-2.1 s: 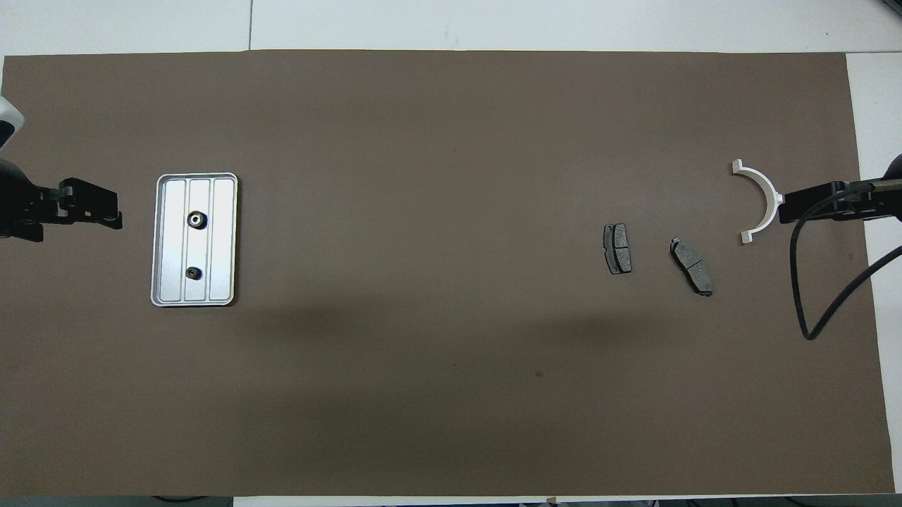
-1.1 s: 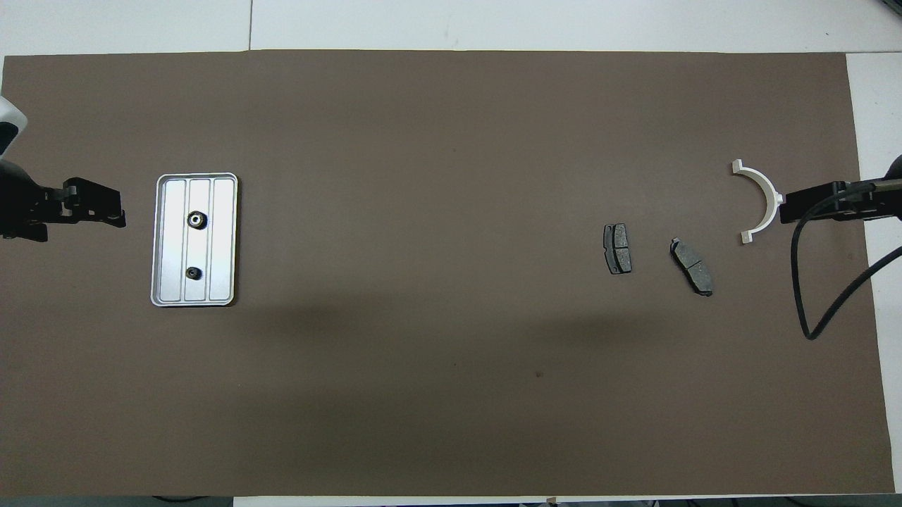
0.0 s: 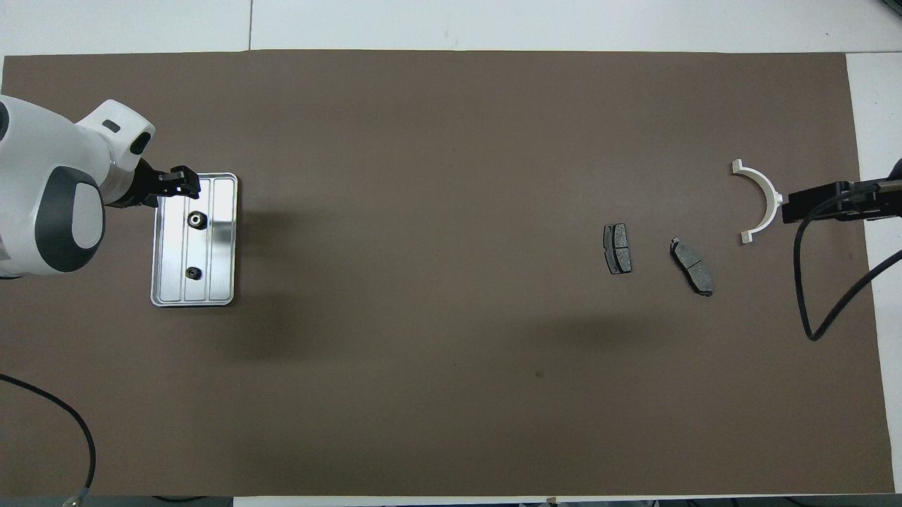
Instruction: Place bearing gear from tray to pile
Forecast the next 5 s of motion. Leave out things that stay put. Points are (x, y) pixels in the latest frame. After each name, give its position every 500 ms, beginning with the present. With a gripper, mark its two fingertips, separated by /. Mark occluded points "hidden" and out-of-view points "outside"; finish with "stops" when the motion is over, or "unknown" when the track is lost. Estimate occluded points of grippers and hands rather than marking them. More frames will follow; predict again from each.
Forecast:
larger black bearing gear: (197, 220) (197, 220) (197, 220) (197, 220) (197, 220) (197, 220) (213, 208) (298, 200) (374, 206) hidden hidden
robot's left gripper: (191, 190)/(153, 198) (186, 200)/(154, 207) (197, 209)/(166, 217) (201, 210)/(171, 218) (209, 213)/(179, 221) (207, 214)/(181, 222) (204, 215)/(186, 220) (308, 191)/(290, 200) (406, 226)/(390, 236) (407, 241)/(392, 250) (411, 240)/(387, 254)
robot's right gripper: (867, 210)/(789, 213) (867, 210)/(789, 213) (866, 211)/(788, 214) (861, 216)/(783, 219) (858, 222)/(781, 226) (856, 223)/(779, 227) (853, 223)/(776, 227) (853, 223)/(775, 227) (853, 223)/(775, 227) (851, 224)/(774, 229) (775, 241)/(704, 232)

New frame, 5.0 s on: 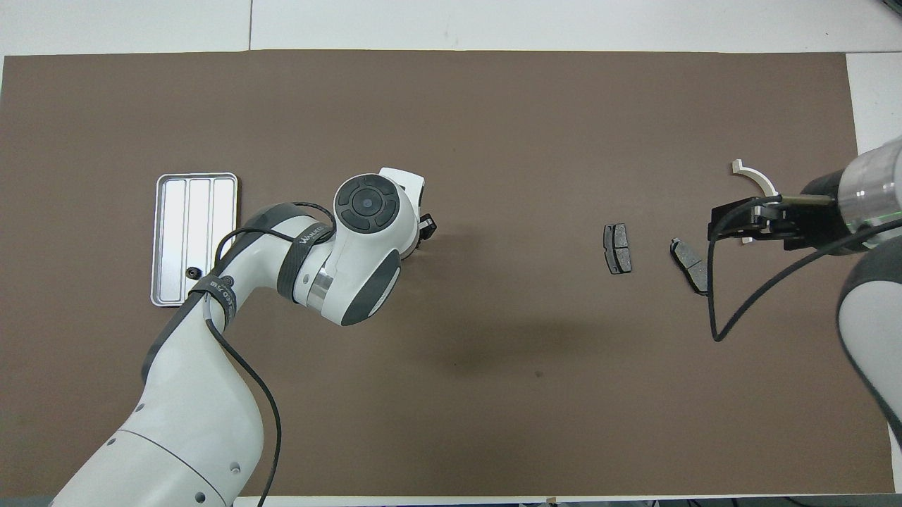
smaller black bearing gear: (193, 273) hidden (193, 273) (193, 273) (193, 273) (193, 273) (193, 273) (193, 273) (193, 273) (197, 266) (208, 244)
robot's left gripper: (411, 240)/(388, 253) (362, 229)/(315, 250) (237, 245)/(184, 255) (218, 259)/(176, 263) (206, 266)/(170, 270) (200, 271)/(174, 275) (201, 270)/(175, 274) (200, 271)/(177, 274) (197, 271)/(182, 273) (197, 270)/(185, 272) (234, 235)/(221, 240)
robot's right gripper: (782, 241)/(711, 232) (697, 249)/(632, 237) (563, 270)/(506, 251) (469, 275)/(420, 252) (433, 264)/(388, 243) (428, 259)/(385, 239) (423, 266)/(384, 249) (418, 258)/(393, 247) (412, 256)/(396, 249) (421, 247)/(404, 240) (500, 193)/(479, 189)

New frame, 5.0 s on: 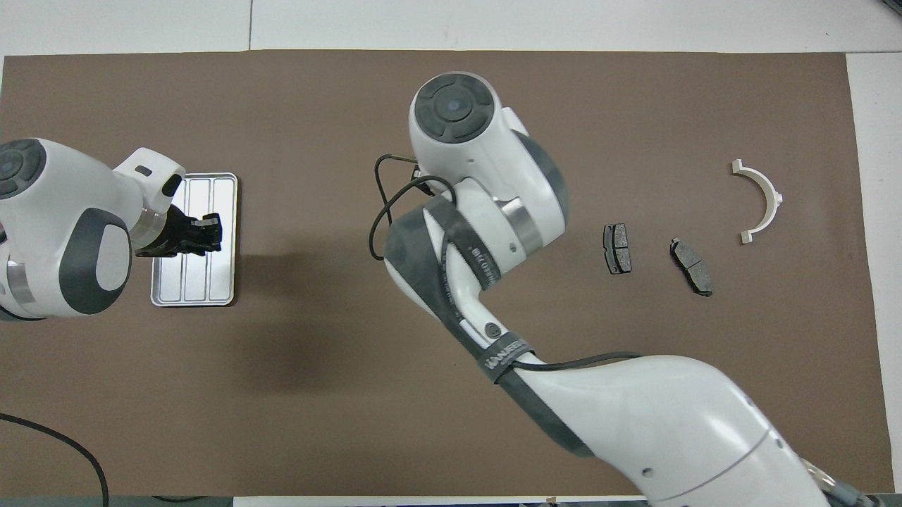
smaller black bearing gear: (209, 242) hidden hidden hidden (399, 242) (399, 242) (399, 242) hidden hidden hidden hidden
robot's left gripper: (242, 233)/(230, 238) (394, 235)/(383, 241) (402, 238)/(392, 244) (315, 202)/(265, 231) (141, 233)/(72, 257) (143, 233)/(75, 254) (145, 226)/(77, 241) (144, 224)/(75, 240) stops
robot's right gripper: (511, 189)/(489, 186) (658, 145)/(637, 149) (679, 159)/(661, 164) (689, 160)/(672, 166) (691, 157)/(661, 167) (630, 178)/(576, 180) (492, 247)/(438, 229) (427, 268)/(379, 249) (426, 262)/(381, 244) (423, 258)/(384, 242) (410, 248)/(397, 242)

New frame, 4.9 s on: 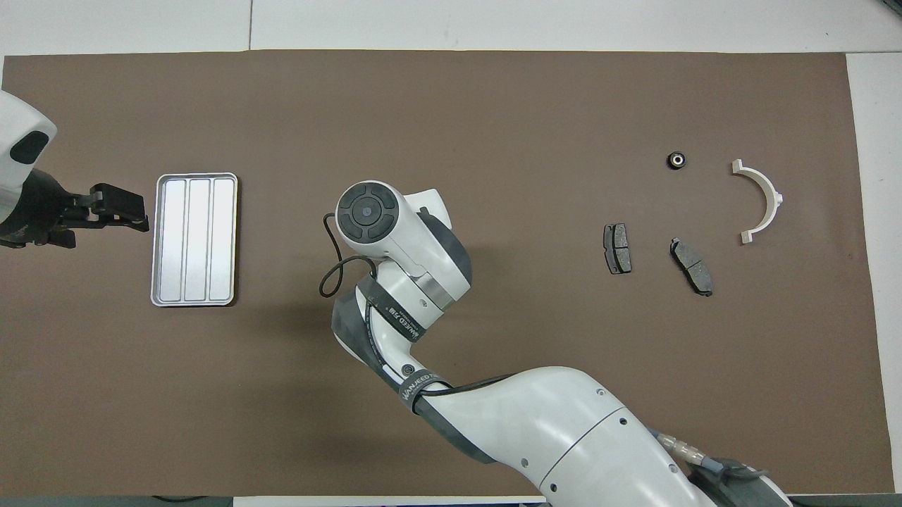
robot's right gripper: (413, 250)/(392, 241) (413, 245)/(402, 241) (534, 169)/(520, 168) (631, 146)/(619, 148) (632, 155)/(620, 158) (643, 153)/(611, 160) (670, 138)/(619, 148) (712, 140)/(656, 149) (803, 195)/(729, 205) (840, 251)/(761, 261) (841, 250)/(762, 255)

